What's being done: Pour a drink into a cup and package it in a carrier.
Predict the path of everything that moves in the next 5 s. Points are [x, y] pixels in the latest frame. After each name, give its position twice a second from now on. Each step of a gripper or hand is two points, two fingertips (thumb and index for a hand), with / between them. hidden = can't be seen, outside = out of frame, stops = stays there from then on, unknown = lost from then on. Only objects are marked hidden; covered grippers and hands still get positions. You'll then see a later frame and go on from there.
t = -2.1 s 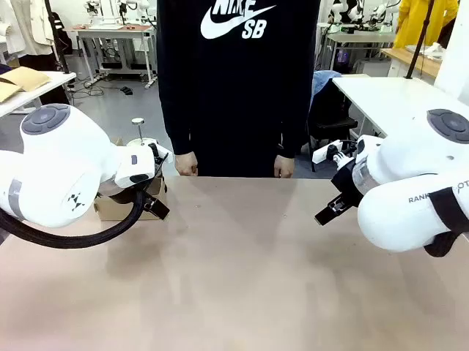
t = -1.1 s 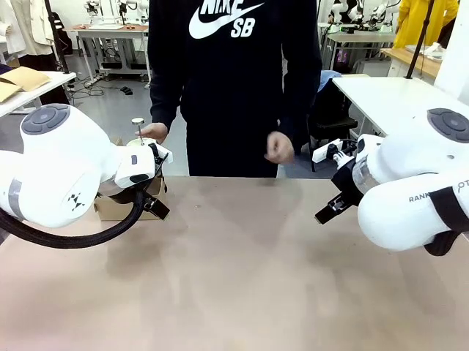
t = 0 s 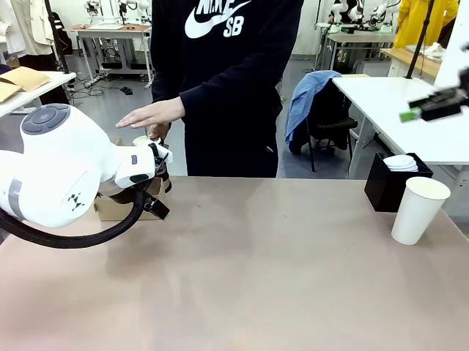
glass French press: [152, 164] [152, 164] [152, 164] [152, 164] [152, 164] [152, 164] [155, 162] [160, 159] [160, 119] [161, 106] [166, 103]
white paper cup: [418, 211] [418, 211] [418, 211] [418, 211] [418, 211] [418, 211] [417, 210] [416, 210] [416, 210] [391, 184] [348, 153]
right gripper: [401, 118]/[410, 105] [452, 167]/[456, 151] [454, 169]/[457, 155] [459, 182]/[463, 166] [453, 208]/[450, 187] [435, 220]/[430, 197] [419, 221]/[422, 200] [406, 220]/[417, 202] [403, 218]/[415, 202] [376, 191]/[390, 177] [331, 159]/[347, 147]
hand on the left: [149, 134]/[154, 142] [149, 134]/[154, 142] [149, 134]/[154, 142] [149, 135]/[155, 142] [149, 135]/[155, 142] [149, 135]/[155, 142] [150, 134]/[155, 142] [151, 133]/[155, 142] [150, 90]/[149, 101] [149, 78]/[148, 90] [151, 75]/[151, 88]
hand on the right: [133, 127]/[116, 126] [133, 129]/[116, 128] [135, 135]/[119, 134] [136, 140]/[122, 139] [137, 142]/[123, 142] [138, 144]/[124, 145] [143, 142]/[128, 142] [150, 136]/[136, 136] [162, 91]/[146, 87] [165, 77]/[148, 72] [170, 73]/[152, 68]

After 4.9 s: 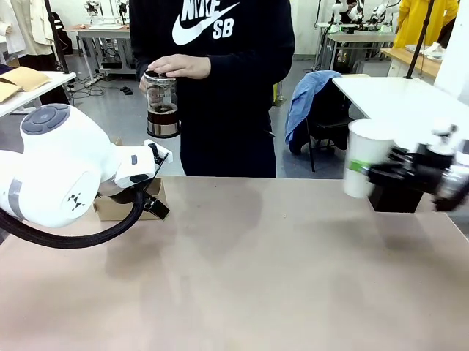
glass French press: [162, 104] [188, 98] [220, 98] [241, 107] [252, 115] [251, 117] [252, 118] [245, 120] [236, 122] [227, 125] [179, 142]
white paper cup: [366, 158] [299, 147] [278, 155] [277, 157] stops
right gripper: [350, 165]/[365, 152] [282, 151]/[297, 141] [263, 158]/[276, 149] stops
hand on the left: [148, 76]/[147, 88] [175, 70]/[173, 84] [209, 70]/[206, 85] [233, 79]/[230, 92] [253, 86]/[247, 96] [260, 86]/[256, 98] [265, 87]/[260, 99] [253, 89]/[248, 103] [236, 91]/[231, 106] [219, 92]/[214, 110] [172, 116]/[172, 129]
hand on the right: [166, 75]/[148, 69] [196, 69]/[178, 61] [232, 68]/[217, 62] [249, 77]/[245, 75] [257, 87]/[271, 90] [265, 94]/[281, 103] [267, 96]/[285, 108] [257, 95]/[267, 104] [244, 94]/[244, 98] [231, 94]/[221, 93] [181, 113]/[166, 112]

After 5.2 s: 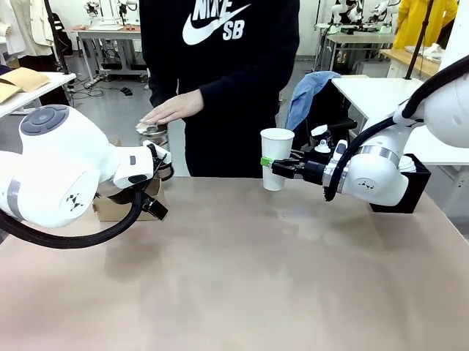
glass French press: [155, 151] [138, 162] stops
white plastic lid: [399, 161] [399, 161] [399, 161] [399, 161] [399, 161] [399, 161] [392, 145] [332, 112] [278, 134] [279, 136] [280, 137]
hand on the left: [150, 127]/[153, 137] [141, 136]/[149, 143] [141, 136]/[150, 144] [178, 174]/[173, 178] [174, 173]/[170, 178] [195, 174]/[191, 179] [219, 171]/[215, 178] [248, 155]/[250, 176] [263, 148]/[267, 182] stops
hand on the right: [158, 122]/[141, 122] [136, 136]/[119, 135] [174, 131]/[168, 124] [270, 151]/[273, 160] [273, 154]/[278, 163] [344, 158]/[351, 166] [389, 142]/[401, 152] [319, 107]/[336, 118] [262, 134]/[275, 145] [259, 133]/[271, 146] [257, 135]/[264, 143]

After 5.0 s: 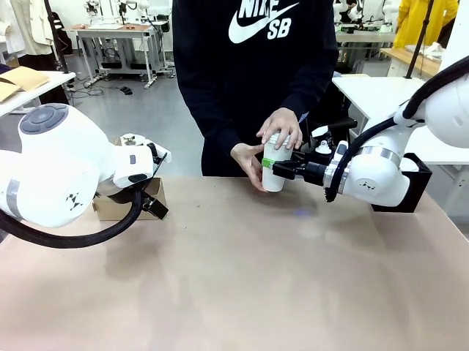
glass French press: [137, 162] [137, 162] [137, 162] [137, 162] [137, 162] [137, 162] [137, 162] [154, 158] [225, 146] [303, 122] [340, 96]
white paper cup: [276, 161] [276, 160] [276, 160] [276, 160] [276, 160] [276, 160] [277, 158] [290, 126] [315, 80] [325, 64] [325, 65]
white plastic lid: [280, 137] [279, 136] [279, 135] [279, 136] [278, 135] [278, 135] [280, 133] [294, 95] [321, 39] [333, 19] [333, 20]
right gripper: [262, 162]/[275, 153] [261, 162]/[274, 152] [261, 161]/[274, 152] [260, 161]/[274, 153] [260, 162]/[274, 153] [260, 162]/[274, 153] [261, 159]/[275, 151] [274, 128]/[290, 120] [296, 82]/[314, 76] [306, 66]/[325, 62] [306, 67]/[325, 62]
hand on the left: [265, 147]/[267, 181] [256, 162]/[263, 187] [253, 173]/[262, 190] [261, 170]/[266, 189] [212, 170]/[215, 181] [167, 166]/[165, 173] [144, 145]/[147, 154] [151, 128]/[160, 137] [216, 120]/[218, 132] [287, 102]/[287, 116] outside
hand on the right: [257, 135]/[264, 143] [259, 127]/[263, 136] [261, 125]/[263, 134] [260, 129]/[267, 135] [277, 143]/[283, 150] [281, 151]/[285, 160] [285, 152]/[289, 160] [295, 159]/[295, 166] [289, 151]/[286, 158] outside outside

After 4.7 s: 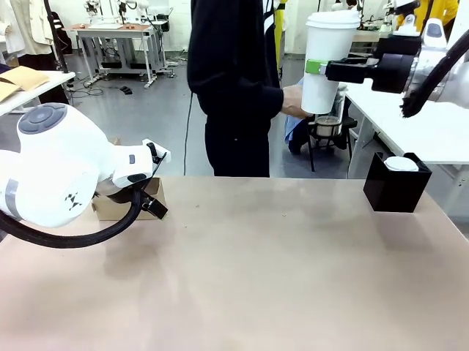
glass French press: [328, 110] [347, 86] [369, 67] hidden hidden hidden hidden hidden hidden hidden hidden
cardboard cup carrier: [128, 192] [128, 192] [128, 192] [128, 192] [128, 192] [128, 192] [128, 192] [129, 191] [132, 191] [133, 191] [156, 186]
white lidded paper cup: hidden hidden [106, 184] [106, 184] [106, 184] [106, 184] [106, 184] [107, 183] [111, 181] [111, 181] [133, 176]
left gripper: [162, 215]/[126, 200] [161, 213]/[125, 198] [158, 203]/[121, 189] [145, 153]/[107, 143] [136, 137]/[96, 132] [131, 151]/[92, 148] [129, 152]/[103, 150] [126, 152]/[115, 150] [125, 152]/[120, 151] [126, 152]/[121, 151] [150, 143]/[145, 142]
hand on the right: outside outside outside outside outside outside outside [344, 117]/[346, 122] [343, 128]/[343, 132] [342, 131]/[341, 135] [341, 134]/[340, 137]

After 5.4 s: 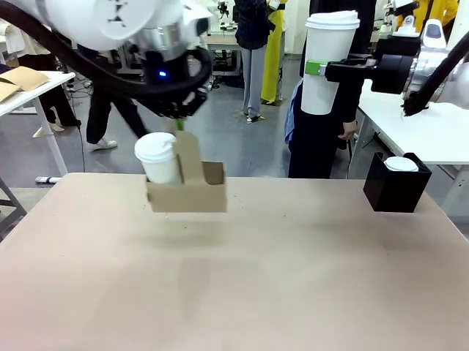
white paper cup: [325, 66] [325, 66] [325, 66] [325, 66] [325, 66] [325, 73] [318, 113] [308, 146] [305, 153] [288, 173] [275, 188]
white plastic lid: [333, 20] [333, 20] [333, 20] [333, 20] [333, 20] [333, 28] [324, 73] [314, 110] [312, 119] [293, 140] [280, 156]
cardboard cup carrier: [185, 178] [214, 211] [243, 243] stops
white lidded paper cup: [161, 169] [190, 202] [218, 235] stops
left gripper: [181, 130]/[176, 129] [212, 165]/[207, 165] [243, 200]/[238, 200] [245, 202]/[239, 202] [247, 204]/[240, 204] [261, 183]/[232, 182] [213, 165]/[177, 156] [177, 182]/[147, 164] [170, 188]/[141, 168] [151, 199]/[135, 176] [138, 207]/[130, 181]
right gripper: [306, 67]/[325, 62] [306, 67]/[325, 62] [306, 67]/[325, 62] [306, 67]/[325, 62] [306, 67]/[325, 62] [308, 74]/[325, 69] [308, 120]/[319, 107] [300, 156]/[309, 138] [297, 164]/[306, 146] [281, 185]/[290, 165] [270, 201]/[277, 180]
hand on the left: outside outside outside outside outside outside [217, 110]/[215, 115] [213, 115]/[211, 120] [213, 126]/[211, 131] [200, 140]/[198, 146] [190, 149]/[189, 155]
hand on the right: [341, 135]/[340, 139] [340, 135]/[340, 139] [340, 134]/[341, 138] outside outside outside [278, 116]/[276, 120] [278, 123]/[276, 127] [282, 126]/[280, 131] [276, 134]/[276, 139] [271, 139]/[273, 145]

